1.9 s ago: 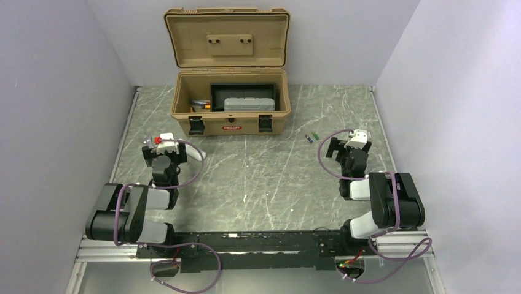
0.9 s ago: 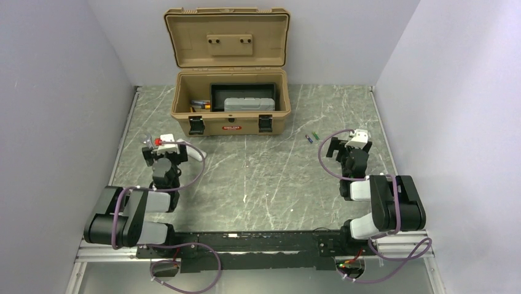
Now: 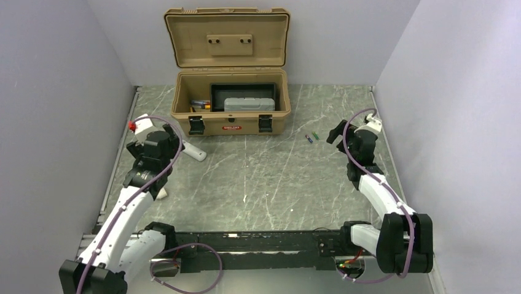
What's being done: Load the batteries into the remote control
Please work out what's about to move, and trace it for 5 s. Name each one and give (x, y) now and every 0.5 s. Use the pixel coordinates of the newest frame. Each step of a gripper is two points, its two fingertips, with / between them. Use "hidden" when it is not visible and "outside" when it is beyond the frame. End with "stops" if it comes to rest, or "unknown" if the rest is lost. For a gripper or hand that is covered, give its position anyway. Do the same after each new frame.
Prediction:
white remote control: (190, 149) (190, 149) (190, 149) (190, 149) (190, 149) (190, 149) (189, 150) (190, 153) (195, 163) (214, 183) (223, 193)
robot's left gripper: (148, 152)/(172, 139) (143, 168)/(167, 154) (146, 166)/(171, 155) (152, 168)/(177, 159) (152, 171)/(178, 164) (156, 169)/(182, 164) (157, 169)/(183, 164) (156, 164)/(182, 160) (158, 164)/(183, 161) (159, 166)/(185, 162) (165, 168)/(189, 163)
robot's right gripper: (331, 131)/(351, 141) (319, 141)/(337, 148) (262, 159)/(281, 152) (214, 173)/(229, 158) (196, 168)/(211, 152) (198, 165)/(213, 150) (193, 162)/(204, 149) (193, 161)/(202, 152) (198, 168)/(205, 160) (224, 204)/(231, 195) (239, 221)/(247, 212)

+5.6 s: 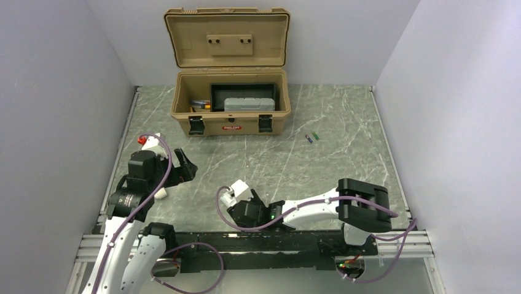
white remote control: (234, 205) (233, 205) (246, 205) (244, 195) (242, 191) (240, 193) (239, 194) (239, 196) (243, 196) (246, 193) (247, 192)
robot's left gripper: (173, 173)/(196, 167) (175, 174)/(197, 168) (185, 178)/(204, 170) (205, 183)/(220, 174) (219, 183)/(233, 175) (227, 183)/(238, 176) (234, 177)/(238, 175) (235, 177)/(238, 175) (237, 176)/(240, 176) (247, 173)/(248, 175) (249, 172)/(249, 174)
robot's right gripper: (238, 218)/(251, 207) (240, 216)/(249, 209) (252, 215)/(261, 208) (247, 205)/(257, 198) (245, 201)/(254, 195) (242, 201)/(251, 194) (239, 202)/(248, 195) (233, 203)/(250, 189) (250, 189)/(261, 178) (252, 205)/(255, 193) (251, 203)/(252, 197)

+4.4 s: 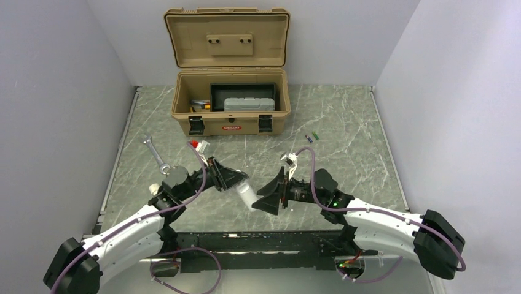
white remote control: (246, 193) (247, 192) (249, 190) (260, 177) (267, 170) (266, 177) (264, 179) (257, 179) stops
robot's left gripper: (245, 174)/(247, 175) (248, 173)/(249, 174) (249, 172)/(250, 174) (245, 165)/(252, 170) (239, 168)/(254, 166) (240, 171)/(262, 165) (242, 177)/(262, 168) stops
robot's right gripper: (252, 204)/(256, 192) (251, 204)/(253, 196) (250, 202)/(250, 200) (255, 194)/(256, 191) (270, 184)/(274, 181) (270, 191)/(275, 187) (268, 189)/(272, 186) stops

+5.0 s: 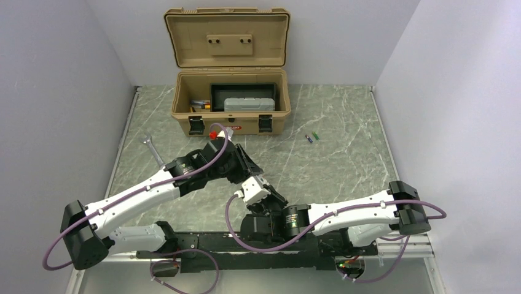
white remote control: (257, 182) (256, 184) (253, 188) (255, 186) (256, 185) (257, 185) (256, 187) (258, 182) (259, 169) (258, 166) hidden
robot's left gripper: (255, 174)/(261, 171) (257, 178)/(261, 175) (249, 177)/(252, 175) (254, 173)/(257, 172) (256, 172)/(258, 172) (256, 172)/(258, 173) (257, 174)/(258, 176) (257, 173)/(258, 175) (243, 157)/(257, 154) (239, 163)/(257, 151) (242, 165)/(259, 152)
robot's right gripper: (265, 189)/(269, 185) (253, 191)/(271, 178) (257, 185)/(278, 171) (258, 190)/(277, 174) (257, 187)/(274, 172) (255, 200)/(262, 187) (260, 197)/(261, 192) (257, 200)/(257, 197) (264, 173)/(268, 170) (264, 178)/(270, 174) (257, 179)/(262, 175)

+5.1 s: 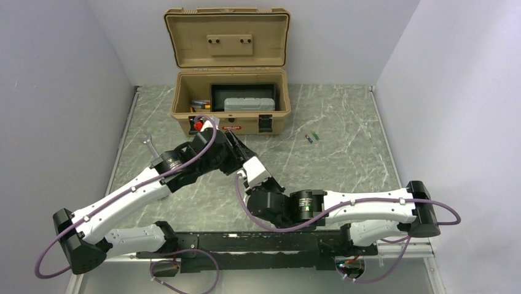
robot's left gripper: (245, 163)/(256, 154) (248, 163)/(252, 160) (247, 174)/(250, 172) (254, 171)/(256, 171) stops
robot's right gripper: (257, 179)/(262, 175) (259, 180)/(264, 176) (246, 190)/(266, 172) (255, 193)/(274, 177) (253, 194)/(264, 185) (253, 192)/(261, 185) stops

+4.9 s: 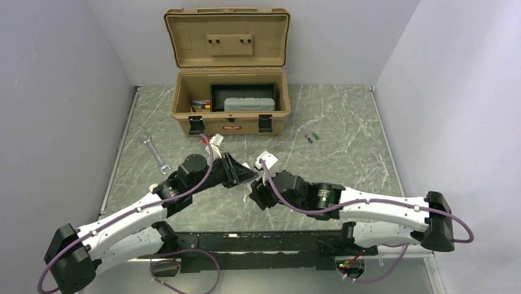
white remote control: (252, 180) (251, 183) (253, 186) (249, 195) (242, 204) (249, 201) stops
robot's left gripper: (255, 174)/(257, 173) (251, 173)/(253, 172) (249, 174)/(251, 173) (254, 185)/(257, 185) (243, 194)/(246, 193) (252, 193)/(253, 192) stops
robot's right gripper: (250, 194)/(260, 185) (253, 184)/(268, 172) (266, 180)/(280, 171) (265, 199)/(274, 181) (268, 193)/(272, 186) (267, 200)/(269, 192) (265, 221)/(262, 201) (262, 222)/(258, 208) stops

